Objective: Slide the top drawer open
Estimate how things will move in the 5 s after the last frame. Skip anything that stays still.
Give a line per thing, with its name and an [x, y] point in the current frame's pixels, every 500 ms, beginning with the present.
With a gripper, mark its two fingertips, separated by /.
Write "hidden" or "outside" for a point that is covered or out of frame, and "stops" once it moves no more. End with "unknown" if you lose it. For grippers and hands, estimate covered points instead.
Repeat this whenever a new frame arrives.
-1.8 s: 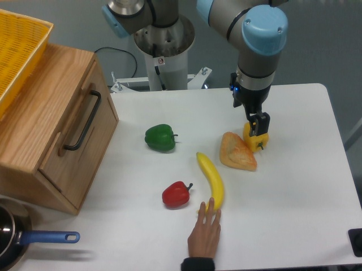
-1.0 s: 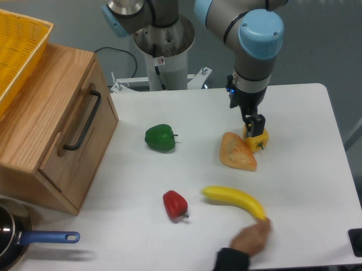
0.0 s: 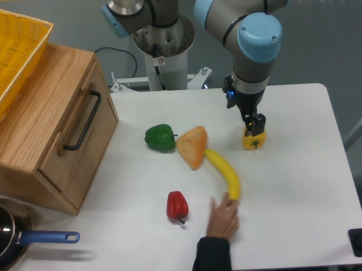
yellow banana: [228, 174] [219, 179] stops
gripper: [248, 133]/[231, 107] [243, 135]/[222, 111] [237, 138]/[213, 117] [235, 140]/[209, 119] [235, 140]/[209, 120] [235, 140]/[209, 120] [235, 140]/[208, 120] [215, 141]/[183, 129] [177, 146]/[144, 134] [157, 144]/[125, 132] [147, 139]/[115, 125]

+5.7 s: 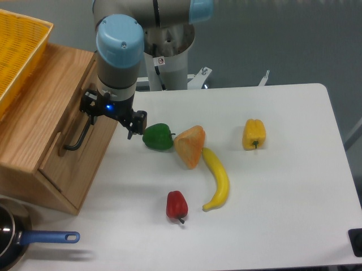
wooden top drawer with black handle: [35, 119] [35, 119] [35, 119] [35, 119] [35, 119] [36, 120] [42, 121] [53, 124] [64, 127] [74, 129] [84, 132]
gripper: [128, 136]/[94, 123] [122, 132]/[88, 119] [119, 134]/[86, 121] [120, 134]/[86, 122] [119, 134]/[86, 121] [120, 138]/[86, 125] [125, 139]/[91, 126] [133, 142]/[99, 130] [145, 145]/[112, 133] [159, 146]/[126, 134] [170, 147]/[137, 136]

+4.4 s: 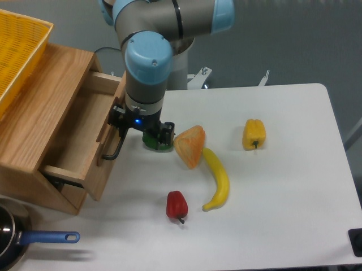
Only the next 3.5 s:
wooden top drawer with black handle: [72, 129] [81, 131] [91, 134] [101, 136] stops
gripper: [156, 146]/[123, 134] [167, 147]/[133, 135] [179, 148]/[145, 137] [187, 147]/[153, 137] [188, 147]/[154, 137] [188, 147]/[154, 137] [188, 144]/[154, 135] [191, 139]/[155, 129]

